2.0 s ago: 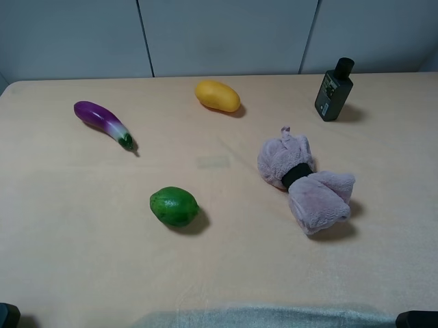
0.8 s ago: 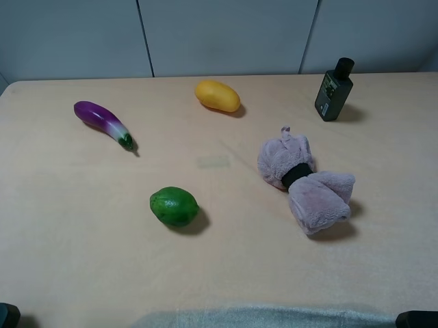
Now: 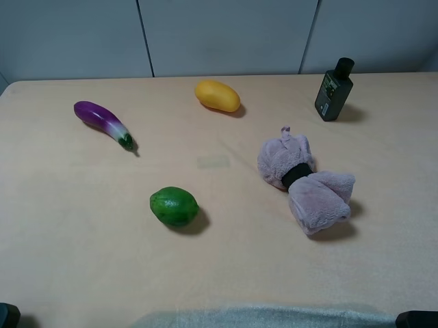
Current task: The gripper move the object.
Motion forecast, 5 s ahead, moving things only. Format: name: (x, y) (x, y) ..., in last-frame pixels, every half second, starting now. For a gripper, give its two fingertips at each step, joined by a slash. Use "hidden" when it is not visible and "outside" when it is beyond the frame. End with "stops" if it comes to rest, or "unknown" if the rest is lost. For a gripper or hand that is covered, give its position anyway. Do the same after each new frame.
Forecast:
black robot gripper: outside (430, 112)/(430, 101) (382, 102)/(379, 91) (320, 116)/(315, 107) (270, 154)/(262, 146) (225, 176)/(217, 169) (200, 197)/(198, 181) (174, 217)/(179, 194) (169, 226)/(177, 195) (170, 232)/(180, 193) (170, 236)/(181, 192)

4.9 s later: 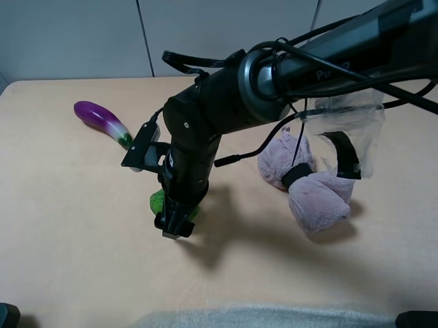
green lime: (174, 206) (175, 205) (175, 204) (175, 203) (175, 195) (163, 171) (158, 145) (192, 104) (227, 63) (279, 32) (337, 19)
black robot gripper: (170, 236)/(181, 191) (170, 236)/(181, 194) (169, 236)/(181, 195) (169, 236)/(181, 195) (167, 228)/(181, 187) (156, 202)/(172, 165) (152, 174)/(171, 140) (184, 131)/(207, 103) (216, 88)/(243, 65) (264, 54)/(296, 38) (317, 38)/(354, 27)

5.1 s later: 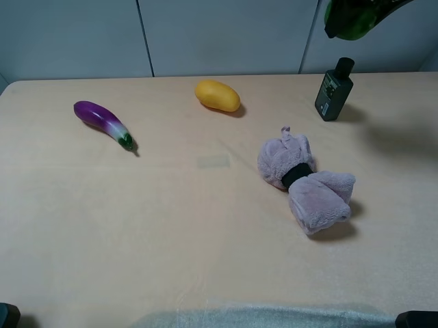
green lime: (351, 17) (395, 17) (430, 18) (422, 40) (409, 64) (392, 89) (382, 102) (381, 104) (381, 105) (377, 106) (376, 107)
black robot gripper: (330, 36)/(368, 26) (371, 33)/(410, 28) (405, 32)/(437, 30) (398, 53)/(434, 52) (387, 75)/(423, 76) (373, 98)/(405, 100) (363, 110)/(393, 114) (363, 112)/(393, 115) (363, 113)/(393, 115) (358, 112)/(397, 116) (355, 113)/(396, 119)

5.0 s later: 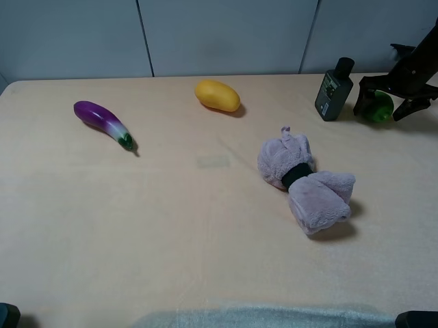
black robot gripper: (355, 113)/(396, 119) (372, 90)/(416, 95) (388, 67)/(437, 70) outside outside outside outside outside outside outside outside

